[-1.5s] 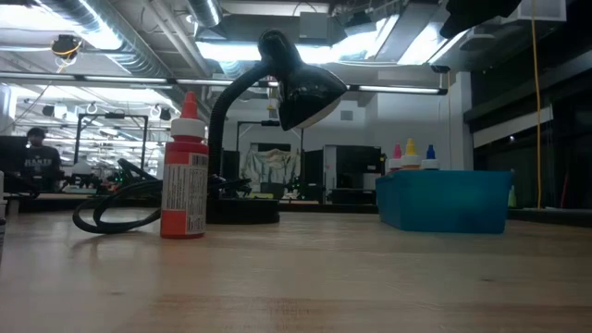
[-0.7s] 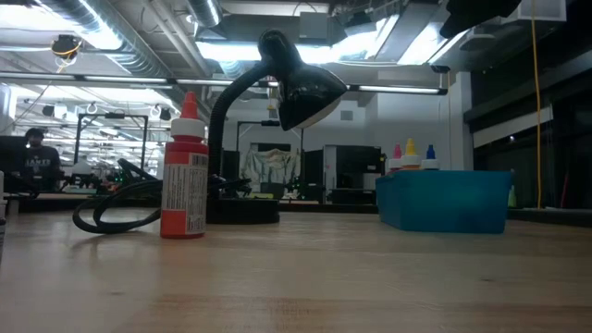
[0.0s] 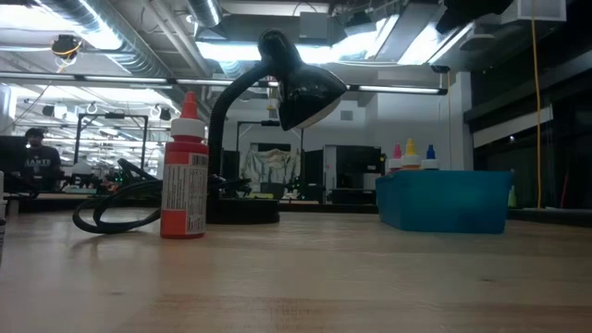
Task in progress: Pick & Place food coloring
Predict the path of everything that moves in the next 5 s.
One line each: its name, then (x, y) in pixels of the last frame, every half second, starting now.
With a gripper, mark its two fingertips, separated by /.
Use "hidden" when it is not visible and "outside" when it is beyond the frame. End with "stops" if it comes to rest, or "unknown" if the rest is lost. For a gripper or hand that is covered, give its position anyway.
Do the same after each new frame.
small dark food coloring bottle: hidden hidden hidden hidden hidden hidden hidden hidden hidden (416, 56) (435, 110)
robot's right gripper: (442, 0)/(435, 24) outside outside outside outside outside outside outside outside (387, 11)/(392, 15) (419, 99)/(425, 102)

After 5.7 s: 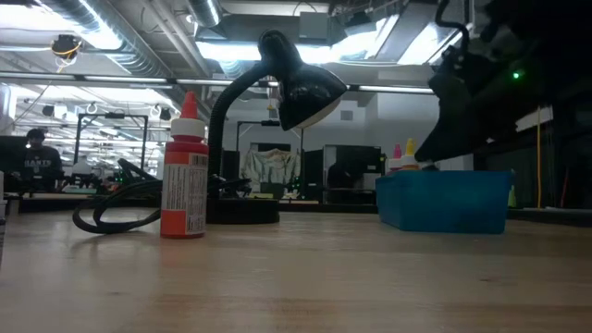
robot's right gripper: (413, 152)/(417, 153) (420, 170)/(424, 171) (422, 175)/(425, 175) (423, 178)/(426, 178) (424, 180)/(428, 180) (423, 180)/(429, 181) (396, 124)/(400, 126) (392, 33)/(390, 46) outside outside outside

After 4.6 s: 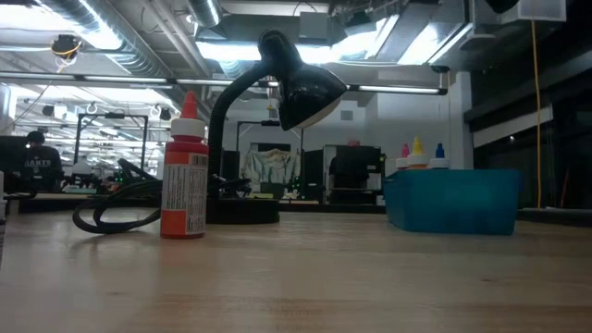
purple food coloring bottle: (1, 215) (1, 215) (1, 215) (1, 215) (5, 208) (41, 60) hidden hidden hidden hidden hidden
robot's left gripper: outside outside outside outside (16, 252)/(22, 255) (25, 158)/(12, 155) outside outside outside outside outside

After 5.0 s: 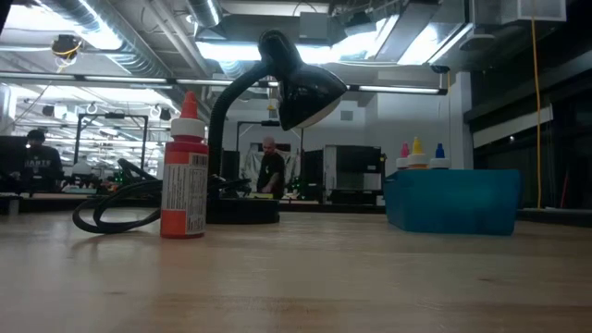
small pink food coloring bottle: hidden hidden hidden (441, 103) (449, 160) (448, 170) (444, 159) (441, 164) (436, 164) (436, 167) hidden
robot's right gripper: outside outside outside (427, 88)/(430, 90) (436, 147)/(441, 147) (435, 153)/(440, 153) (430, 141)/(435, 142) (428, 145)/(434, 146) (422, 145)/(426, 146) (422, 150)/(426, 151) (420, 162)/(425, 162)

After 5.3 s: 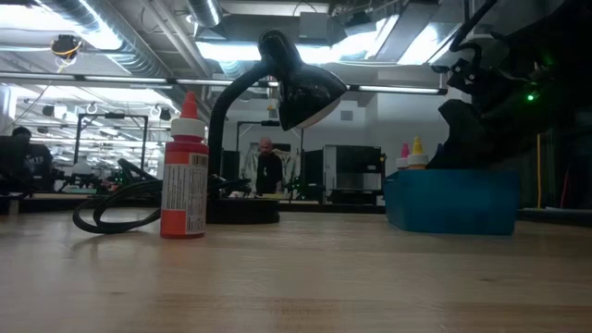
robot's right gripper: (421, 165)/(426, 165) (423, 174)/(429, 174) (423, 178)/(430, 177) (415, 165)/(424, 163) (421, 108)/(431, 106) (433, 20)/(437, 29) outside/(454, 6) stops

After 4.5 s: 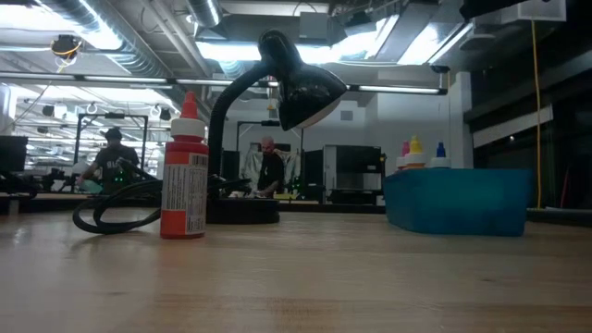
robot's right gripper: outside/(456, 7) outside/(456, 7) outside/(456, 6) outside/(457, 4) outside outside outside outside outside outside (413, 92)/(421, 92)

